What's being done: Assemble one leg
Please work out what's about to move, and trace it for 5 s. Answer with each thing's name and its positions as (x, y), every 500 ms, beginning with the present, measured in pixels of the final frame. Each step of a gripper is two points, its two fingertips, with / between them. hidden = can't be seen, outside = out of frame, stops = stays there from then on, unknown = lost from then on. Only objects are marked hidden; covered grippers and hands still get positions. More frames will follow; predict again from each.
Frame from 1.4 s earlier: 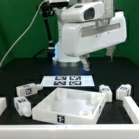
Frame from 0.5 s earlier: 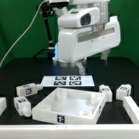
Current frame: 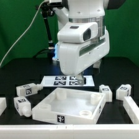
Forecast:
white square tabletop: (71, 106) (71, 106) (71, 106) (71, 106) (70, 107) (69, 109) (86, 112) (98, 112) (101, 112) stops
gripper: (83, 84)/(94, 75) (74, 90)/(81, 81) (76, 99)/(81, 88) (75, 104)/(79, 93) (76, 100)/(77, 96) (76, 99)/(77, 98) (82, 102)/(82, 101) (93, 102)/(92, 101) (94, 100)/(94, 93) (93, 96)/(96, 86) (88, 95)/(101, 88)

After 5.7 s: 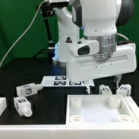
white table leg with tags: (106, 93) (106, 93) (106, 93) (106, 93) (106, 93) hidden hidden hidden hidden (107, 79) (111, 76)
gripper: (93, 92)/(114, 89) (93, 90)/(116, 89) (92, 89)/(114, 88) (94, 87)/(115, 87) (92, 87)/(113, 86) (95, 91)/(116, 91) (95, 94)/(116, 93) (97, 93)/(112, 93) (101, 91)/(110, 91) (103, 77)/(112, 75) (104, 81)/(113, 79)

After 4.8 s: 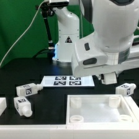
white table leg with tags: (109, 77) (114, 74) (116, 76) (119, 79) (124, 86) (127, 92) (126, 97) (127, 100) (126, 103) (126, 103) (127, 102)
gripper: (104, 79)/(113, 77) (109, 74)/(120, 72) (110, 77)/(121, 75) (115, 78)/(126, 76) (114, 86)/(126, 85) (121, 92)/(132, 90) (119, 95)/(130, 93) (120, 97)/(131, 96) (119, 101)/(130, 100) (116, 103)/(133, 100) (113, 89)/(138, 85)

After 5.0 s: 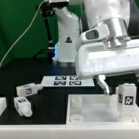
gripper: (113, 89)/(138, 85) (119, 90)/outside (119, 83)/outside (116, 83)/outside (111, 89)/outside (110, 91)/(138, 88) (118, 91)/(130, 89) (119, 90)/(132, 89) (124, 90)/(135, 91) (123, 89)/outside (119, 90)/outside

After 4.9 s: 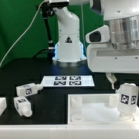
gripper: (119, 89)/outside (119, 91)/outside (122, 93)/outside (120, 93)/outside (122, 93)/(135, 89) (124, 92)/(133, 90) (123, 93)/(135, 91) (122, 92)/(135, 93) (122, 92)/(135, 93) (114, 93)/outside (115, 96)/outside

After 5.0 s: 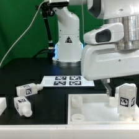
gripper: (115, 96)/outside (118, 97)/(138, 91) (122, 96)/(134, 92) (124, 96)/(132, 93) (121, 96)/(133, 94) (119, 94)/(132, 95) (118, 94)/(133, 96) (114, 95)/outside (114, 97)/outside (116, 98)/(135, 92) (121, 97)/(131, 93)

